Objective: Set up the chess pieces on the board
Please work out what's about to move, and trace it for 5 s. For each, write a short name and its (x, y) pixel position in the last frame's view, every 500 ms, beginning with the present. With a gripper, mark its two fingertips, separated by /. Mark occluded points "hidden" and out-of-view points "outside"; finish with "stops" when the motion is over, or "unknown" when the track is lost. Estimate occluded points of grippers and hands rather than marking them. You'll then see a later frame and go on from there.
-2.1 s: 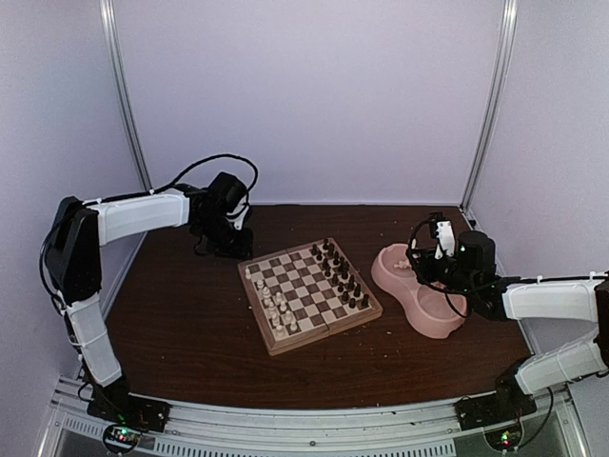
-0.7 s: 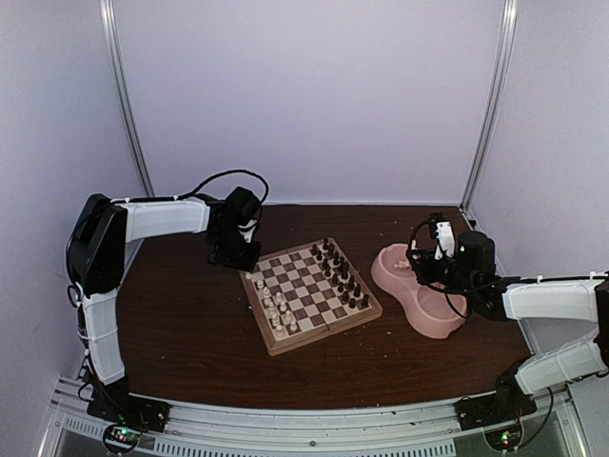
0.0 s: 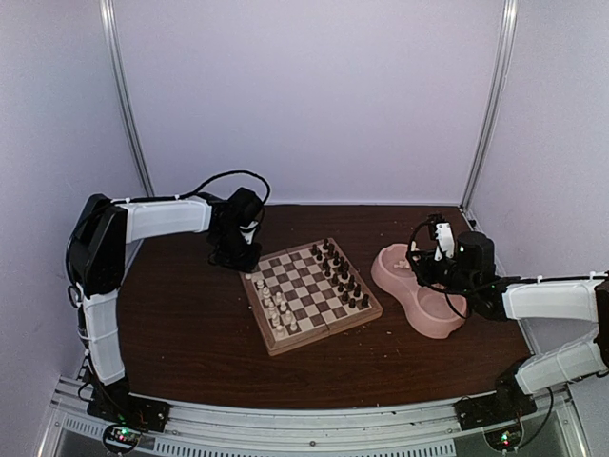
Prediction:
white chess pawn: (247, 273) hidden (276, 264) (274, 283) (275, 287) (276, 288) (276, 288) (276, 288) (276, 288) (276, 288) hidden
tall white chess piece: (413, 248) (413, 248) (413, 248) (413, 248) (413, 248) (413, 248) (413, 248) (411, 241) (408, 229) (405, 218) (403, 212)
robot's left gripper: (247, 271)/(250, 271) (265, 255)/(268, 256) (272, 263)/(274, 264) (274, 280)/(277, 281) (275, 286)/(278, 287) (276, 284)/(279, 285) (275, 284)/(279, 286) (271, 280)/(282, 286) (284, 226)/(299, 234) (334, 247)/(349, 258) (354, 245)/(369, 255)
robot's right gripper: (408, 254)/(412, 254) (408, 255)/(412, 254) (408, 255)/(412, 254) (408, 255)/(412, 254) (408, 255)/(412, 254) (408, 255)/(412, 254) (408, 255)/(412, 254) (408, 255)/(412, 254) (403, 252)/(406, 251) (402, 222)/(404, 224) (400, 220)/(401, 222)

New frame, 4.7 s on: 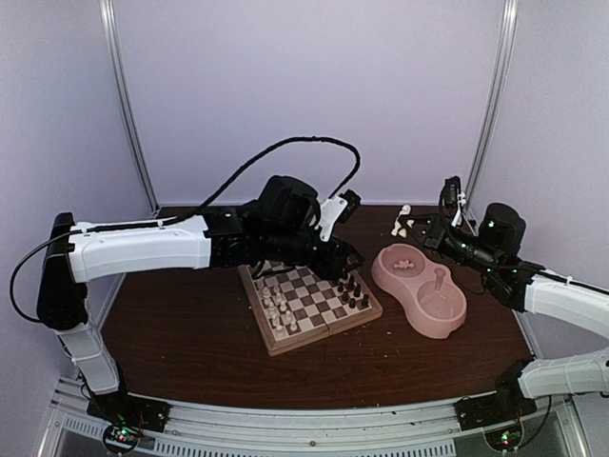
white chess pawn: (396, 228) (394, 226) (393, 224) (386, 227) (385, 227) (384, 227) stops
white chess pawn: (405, 229) (404, 228) (403, 227) (396, 229) (395, 229) (394, 230) stops
robot's left gripper: (348, 252)/(363, 262) (355, 238)/(370, 249) (366, 247)/(377, 267) (371, 231)/(381, 248) (372, 227)/(382, 242) (373, 226)/(382, 241) (374, 228)/(380, 237) (374, 232)/(377, 236) (371, 227)/(380, 241) (373, 225)/(382, 239) (376, 230)/(378, 234)
robot's right gripper: (400, 219)/(401, 221) (401, 218)/(402, 220) (400, 215)/(400, 219) (391, 218)/(390, 222) (389, 219)/(389, 223) (389, 218)/(389, 222) (388, 220)/(388, 224) stops

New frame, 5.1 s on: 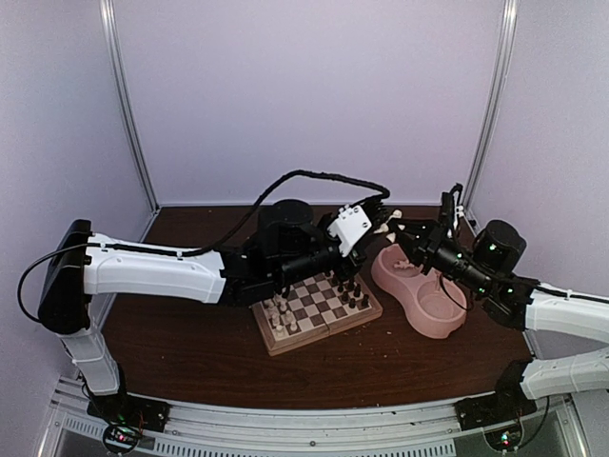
white chess pawn: (381, 229) (353, 245) (301, 256) (272, 264) (271, 269) (270, 274) (269, 279) stops
tall white chess piece: (395, 216) (408, 221) (413, 234) (416, 242) (416, 243) (416, 245) (417, 247) (417, 248) (417, 248) (404, 245) (383, 240)
white chess pawn: (394, 234) (408, 236) (416, 245) (421, 249) hidden hidden hidden hidden hidden hidden hidden
robot's left gripper: (375, 230)/(378, 234) (349, 246)/(352, 249) (267, 247)/(270, 248) (267, 265)/(270, 266) (267, 269)/(270, 270) (267, 275)/(270, 276) (267, 277)/(271, 278) (266, 278)/(271, 279) (267, 272)/(276, 274) (256, 231)/(267, 234) (238, 221)/(272, 234)
robot's right gripper: (389, 223)/(389, 227) (406, 228)/(407, 231) (416, 242)/(420, 242) (411, 245)/(415, 246) (414, 257)/(418, 257) (414, 255)/(419, 255) (414, 255)/(419, 255) (414, 255)/(419, 255) (414, 255)/(419, 255) (407, 247)/(411, 246) (382, 244)/(384, 242)

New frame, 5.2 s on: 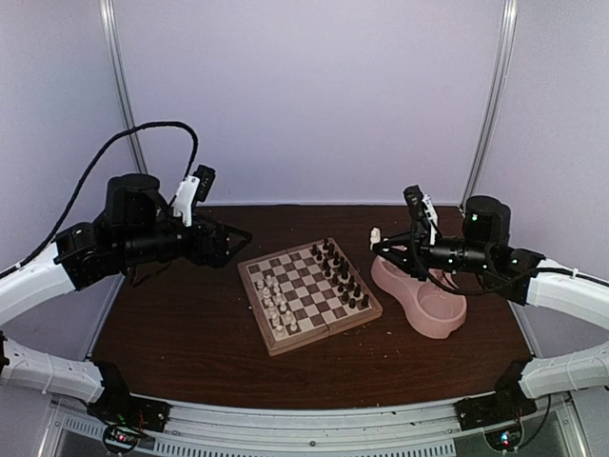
tall white chess piece: (375, 238) (336, 257) (315, 269) (309, 273) (302, 277) (298, 282) (297, 285) stops
robot's left gripper: (222, 225)/(252, 236) (278, 245)/(295, 249) (302, 256)/(316, 257) (307, 265)/(313, 265) (303, 270)/(305, 270) (297, 280)/(309, 281) (303, 280)/(305, 280) stops
robot's right gripper: (373, 248)/(375, 245) (333, 270)/(335, 267) (313, 280)/(315, 276) (310, 281)/(312, 277) (304, 284)/(307, 280) (304, 290)/(306, 287) (304, 290)/(306, 287) (302, 289)/(305, 286) (300, 290)/(303, 287) (302, 292)/(308, 288) (302, 293)/(310, 287)

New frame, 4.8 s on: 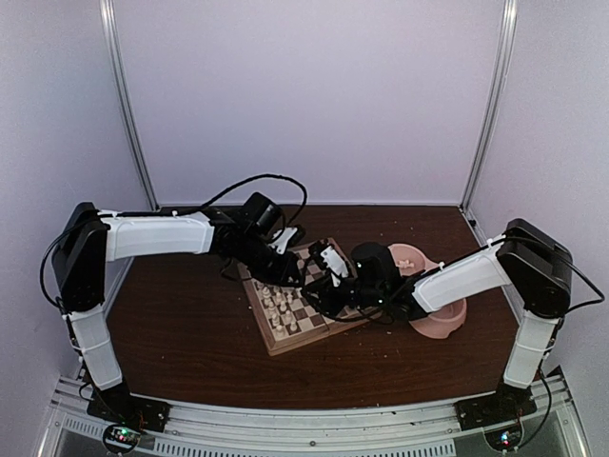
tall white chess piece: (297, 291) (293, 277) (274, 269) (257, 267) (255, 269) stops
robot's left gripper: (299, 284)/(301, 284) (295, 269)/(297, 270) (267, 257)/(270, 258) (250, 261)/(252, 261) (254, 259)/(256, 260) (255, 264)/(257, 265) (253, 266)/(259, 267) (248, 262)/(260, 265) (224, 244)/(239, 245) (202, 253)/(218, 255) (200, 262)/(216, 264)
robot's right gripper: (303, 292)/(308, 288) (306, 289)/(316, 281) (330, 260)/(342, 250) (340, 267)/(352, 257) (342, 264)/(355, 254) (342, 264)/(355, 254) (342, 264)/(355, 254) (330, 257)/(341, 252) (305, 276)/(316, 273) (297, 286)/(308, 283) (294, 289)/(304, 286)

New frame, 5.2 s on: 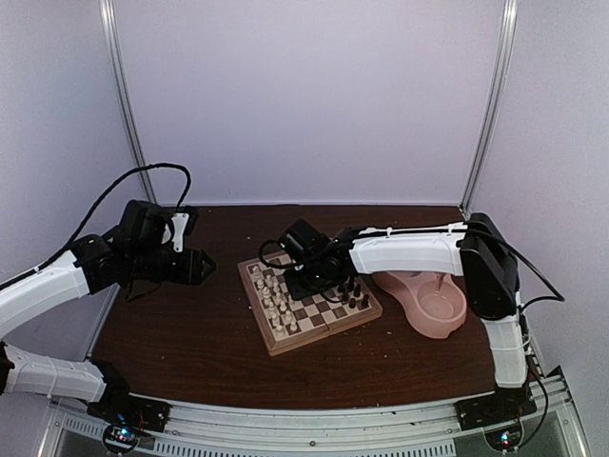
white chess pawn: (290, 295) hidden hidden hidden hidden hidden (350, 329) (351, 337) (352, 344) stops
robot's left gripper: (198, 264)/(214, 266) (194, 264)/(210, 266) (194, 264)/(210, 266) (194, 264)/(211, 266) (209, 272)/(224, 273) (237, 272)/(249, 267) (235, 273)/(248, 268) (234, 284)/(249, 281) (271, 301)/(289, 306) (328, 317)/(348, 328) (348, 333)/(366, 344)
robot's right gripper: (293, 290)/(304, 287) (290, 293)/(301, 290) (290, 295)/(300, 291) (296, 296)/(302, 294) (302, 273)/(308, 271) (317, 285)/(322, 283) (358, 345)/(362, 342) (346, 353)/(363, 340) (380, 269)/(409, 259) (414, 271)/(441, 269) (416, 257)/(444, 256)

